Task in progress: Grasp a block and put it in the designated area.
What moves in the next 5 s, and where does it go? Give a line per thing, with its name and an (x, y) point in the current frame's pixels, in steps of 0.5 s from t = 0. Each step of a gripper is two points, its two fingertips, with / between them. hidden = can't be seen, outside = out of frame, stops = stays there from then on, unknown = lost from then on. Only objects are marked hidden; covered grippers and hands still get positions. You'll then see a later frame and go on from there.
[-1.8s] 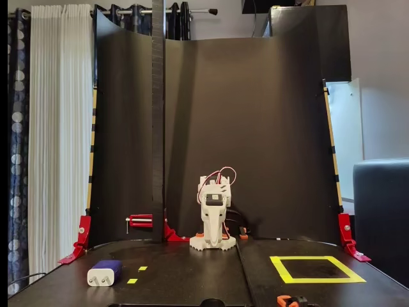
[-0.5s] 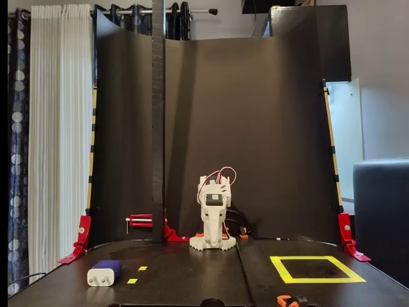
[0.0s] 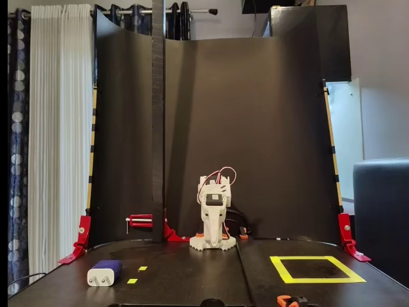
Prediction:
gripper: (217, 249)/(217, 249) (217, 249)/(217, 249) (218, 249)/(218, 249) (219, 249)/(219, 249) (207, 237)/(207, 237) (181, 211)/(181, 211) (150, 215)/(150, 215) (124, 237)/(124, 237) (105, 241)/(105, 241) (90, 251)/(90, 251) (88, 259)/(104, 262)

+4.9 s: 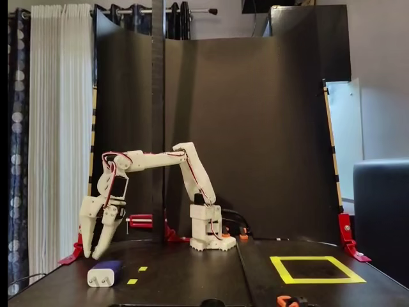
blue and white charger: (105, 273) (105, 273) (105, 273) (102, 273) (95, 273) (105, 256) (124, 249) (164, 245) (225, 241) (262, 238) (294, 235)
gripper: (90, 256)/(92, 257) (87, 256)/(121, 265) (86, 272)/(120, 279) (84, 279)/(117, 286) (85, 280)/(108, 285) (95, 262)/(119, 266) (107, 249)/(131, 253) (151, 253)/(176, 256) (218, 251)/(244, 251) (264, 245)/(289, 245) (282, 242)/(304, 242)

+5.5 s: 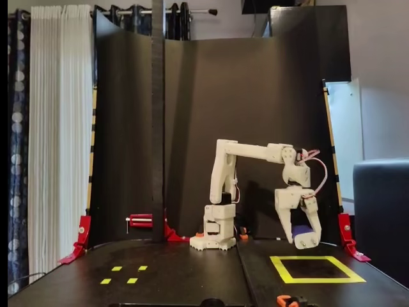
blue and white charger: (305, 237) (306, 252) (307, 255) (309, 258) stops
gripper: (294, 243)/(315, 242) (296, 259)/(318, 259) (296, 270)/(318, 270) (296, 270)/(318, 271) (295, 269)/(328, 270) (294, 265)/(327, 266) (295, 243)/(329, 241) (294, 244)/(297, 244) (288, 234)/(288, 234) (233, 189)/(233, 189) (200, 162)/(200, 162)

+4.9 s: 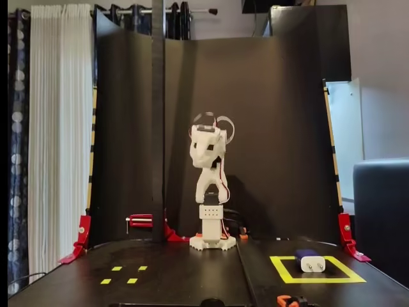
gripper: (201, 162)/(201, 162) (204, 175)/(204, 175) (210, 195)/(210, 195) (214, 220)/(214, 220) (215, 244)/(215, 244) (215, 249)/(215, 249) stops

